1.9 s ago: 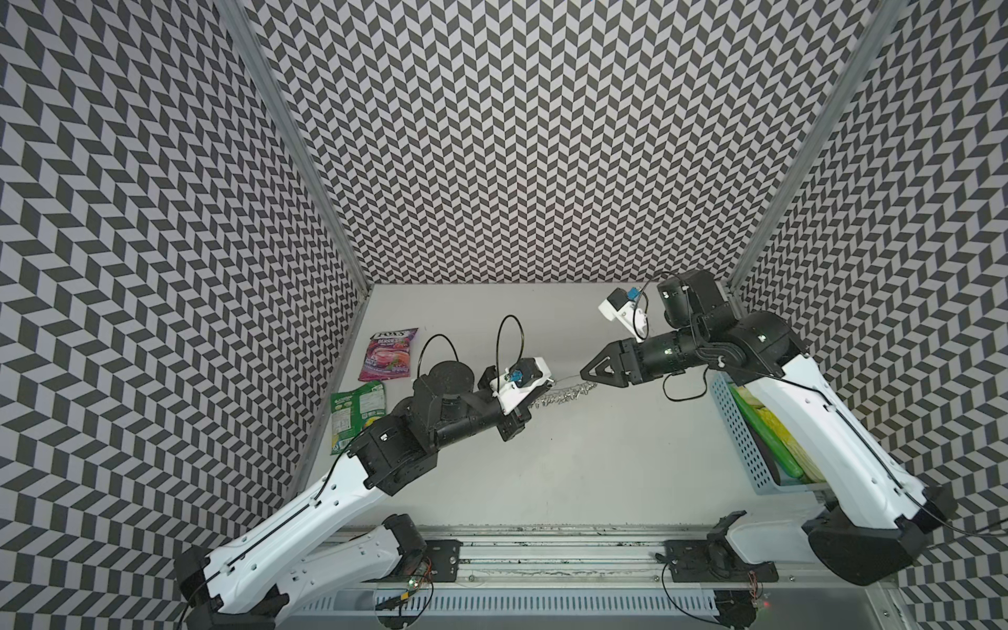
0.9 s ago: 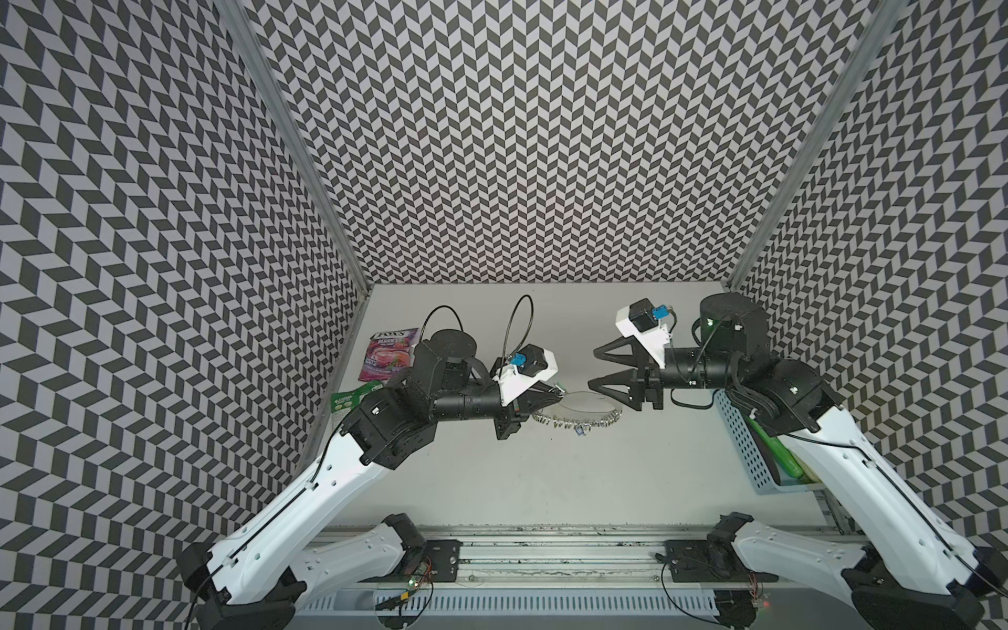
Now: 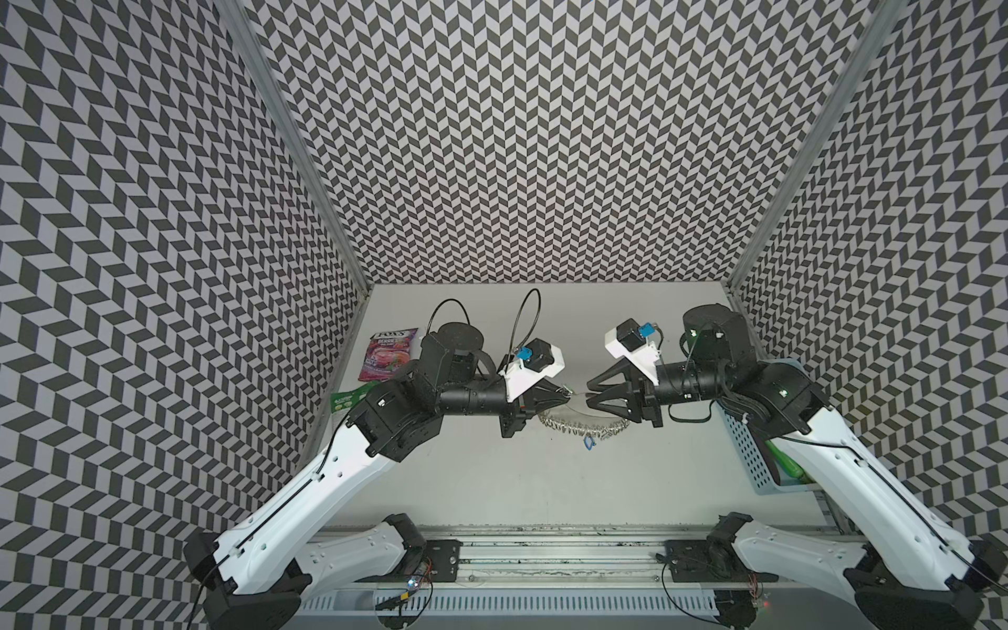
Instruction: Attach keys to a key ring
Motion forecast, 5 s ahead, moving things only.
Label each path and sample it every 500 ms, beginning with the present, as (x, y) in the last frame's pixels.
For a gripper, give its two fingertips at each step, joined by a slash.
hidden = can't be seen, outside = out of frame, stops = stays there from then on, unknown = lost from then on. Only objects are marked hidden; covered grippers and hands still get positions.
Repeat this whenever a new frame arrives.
large metal key ring with blue tags: (584, 417) (587, 420) (587, 419) (588, 417) (589, 417) (592, 417) (594, 416) (595, 411) (595, 406) (595, 397) (596, 388)
robot's left gripper: (567, 395)/(568, 399) (569, 395)/(570, 398) (567, 393)/(568, 396) (561, 383)/(564, 391) (562, 385)/(564, 391) (567, 388)/(569, 392) (566, 387)/(568, 392) (565, 386)/(566, 390) (563, 381)/(565, 386) (561, 375)/(563, 380) (562, 366)/(564, 371)
robot's right gripper: (587, 403)/(588, 388) (589, 399)/(589, 398) (588, 396)/(588, 394) (587, 390)/(587, 388) (587, 391)/(587, 390) (590, 392)/(590, 390) (590, 390)/(590, 388) (588, 386)/(588, 385) (586, 381)/(586, 379) (582, 374)/(582, 373) (580, 365)/(580, 364)

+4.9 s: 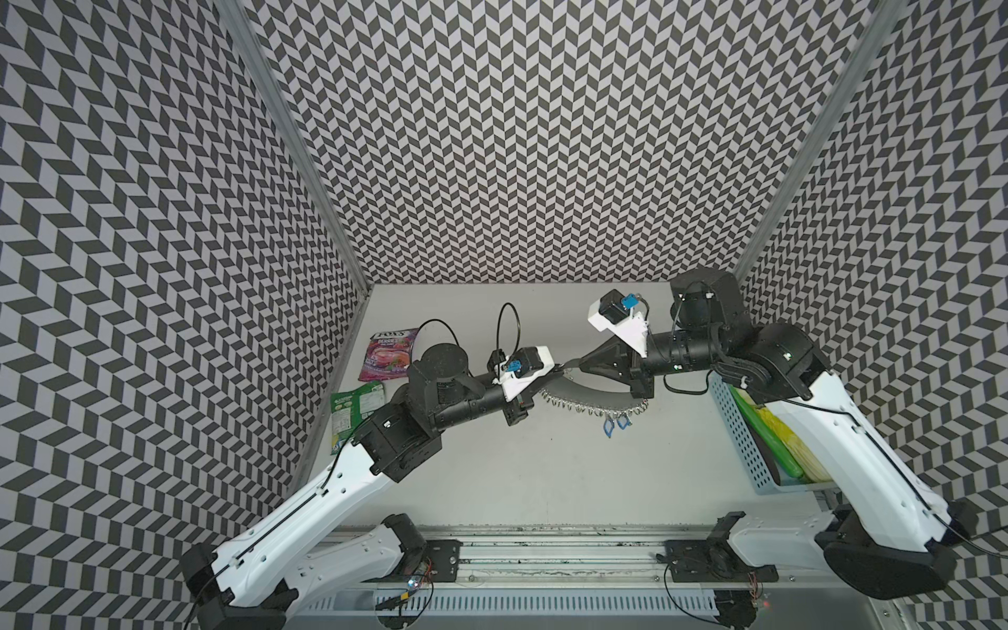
robot's left gripper: (561, 368)/(563, 372) (562, 365)/(564, 370) (560, 371)/(562, 376) (559, 373)/(561, 378) (561, 375)/(563, 380) (560, 372)/(562, 377) (553, 364)/(556, 369) (551, 363)/(554, 367) (555, 349)/(558, 354) (554, 345)/(559, 352) (542, 341)/(552, 354)

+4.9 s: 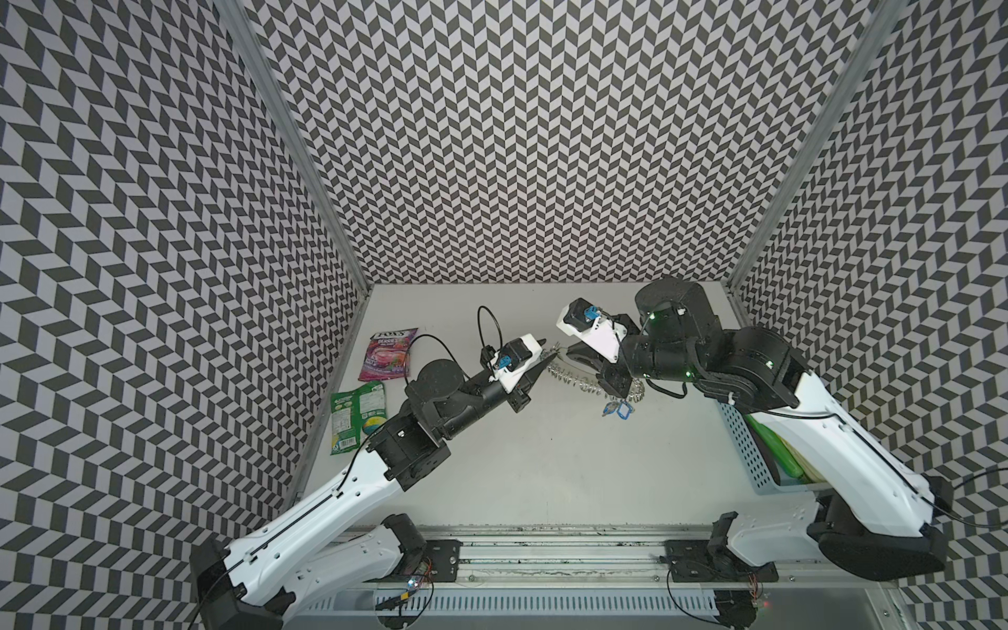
large metal key ring with blue tags: (595, 373) (592, 384) (592, 391) (594, 393) (595, 397) (593, 399) (589, 401) (588, 401) (589, 400) (588, 396) (584, 387)
robot's left gripper: (545, 340)/(555, 353) (530, 342)/(540, 354) (534, 331)/(542, 341) (540, 356)/(543, 360) (554, 361)/(556, 362) (551, 371)/(555, 372) (551, 380)/(555, 382) (550, 383)/(555, 385) (549, 386)/(549, 387) (545, 382)/(546, 382) (541, 367)/(542, 367)
robot's right gripper: (569, 355)/(569, 353) (568, 358)/(569, 356) (569, 376)/(569, 374) (573, 382)/(573, 380) (575, 388)/(575, 386) (567, 394)/(567, 392) (563, 396)/(563, 395) (562, 397)/(563, 395) (563, 397)/(563, 395) (566, 389)/(566, 387) (563, 378)/(564, 376)

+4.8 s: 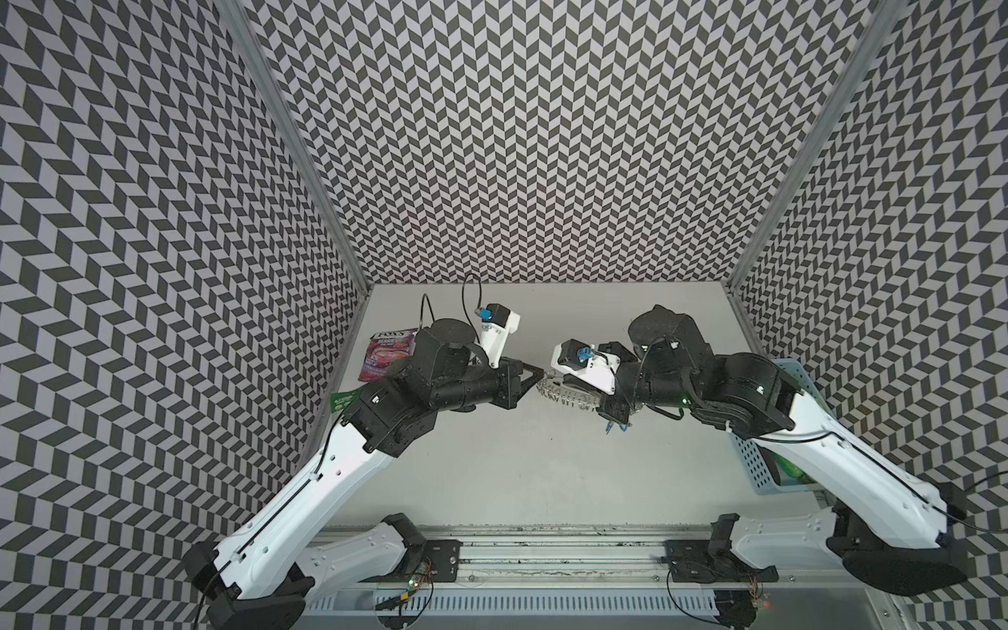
large metal key ring with blue tags: (586, 391) (581, 380) (575, 370) (569, 361) (571, 356) (569, 359) (564, 365) stops
robot's left gripper: (543, 374)/(543, 374) (541, 354)/(541, 354) (536, 340)/(536, 340) (532, 326)/(532, 326) (539, 313)/(540, 313) (546, 313)/(546, 313) (547, 314)/(548, 314) (552, 321)/(552, 322) (551, 319)/(551, 320) (558, 325)/(558, 325) (558, 324)/(559, 324)
robot's right gripper: (565, 382)/(566, 380) (563, 369)/(564, 367) (564, 355)/(565, 353) (559, 343)/(560, 341) (561, 338)/(562, 334) (555, 348)/(563, 332) (570, 355)/(587, 322) (591, 306)/(599, 285) (579, 343)/(578, 322) (584, 344)/(580, 323) (576, 339)/(573, 320)

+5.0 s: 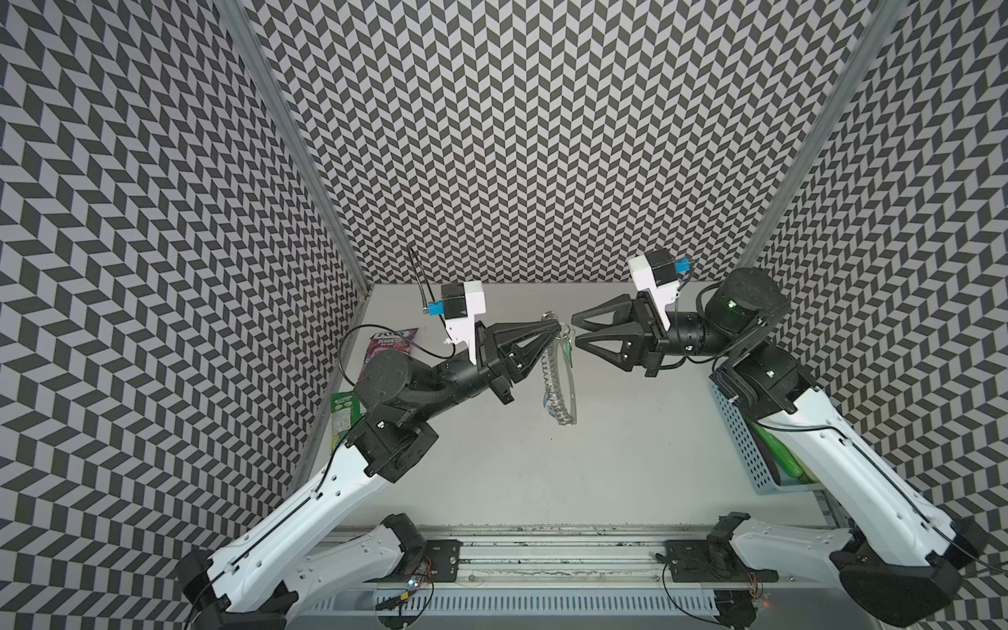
large metal key ring with blue tags: (559, 370) (562, 375) (564, 383) (558, 374) (558, 374) (565, 387) (561, 379) (563, 392) (568, 383) stops
robot's right gripper: (576, 339)/(573, 320) (574, 334)/(572, 321) (573, 331)/(572, 329) (568, 331)/(568, 330) (576, 329)/(576, 327) (581, 335)/(581, 333) (598, 352)/(603, 324) (588, 352)/(588, 325) (580, 353)/(577, 332) (576, 350)/(573, 335) (572, 345)/(571, 343)

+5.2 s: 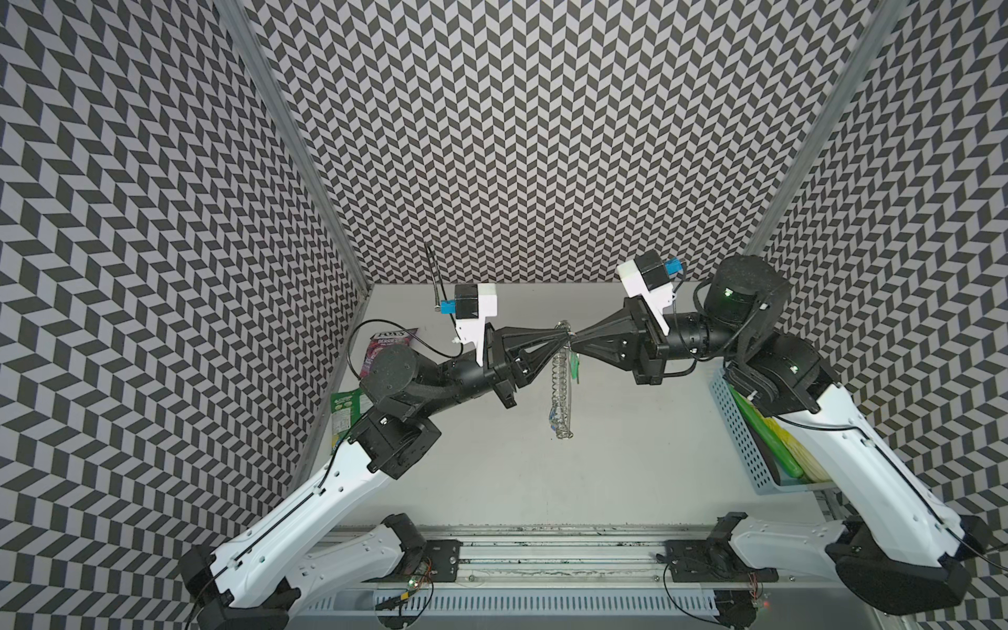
large metal key ring with blue tags: (562, 381) (569, 364) (563, 376) (546, 426) (543, 432) (540, 442) stops
key with green tag: (575, 367) (581, 342) (574, 362) (557, 409) (554, 423) (548, 431) (552, 433) (554, 435) (554, 437) (551, 432) hidden
robot's left gripper: (568, 334)/(568, 334) (520, 303)/(540, 333) (533, 333)/(550, 357) (521, 361)/(534, 387) (532, 378)/(542, 408) (540, 392)/(547, 417) (534, 397)/(540, 417) (536, 400)/(541, 416) (543, 409)/(545, 419) (543, 416)/(544, 417) (542, 405)/(542, 405)
robot's right gripper: (571, 343)/(571, 341) (579, 322)/(579, 320) (567, 347)/(568, 346) (555, 394)/(556, 392) (549, 403)/(549, 401) (544, 410)/(545, 409) (548, 412)/(548, 410) (549, 419)/(549, 418) (548, 420)/(548, 418) (545, 421)/(545, 419) (539, 419)/(541, 386)

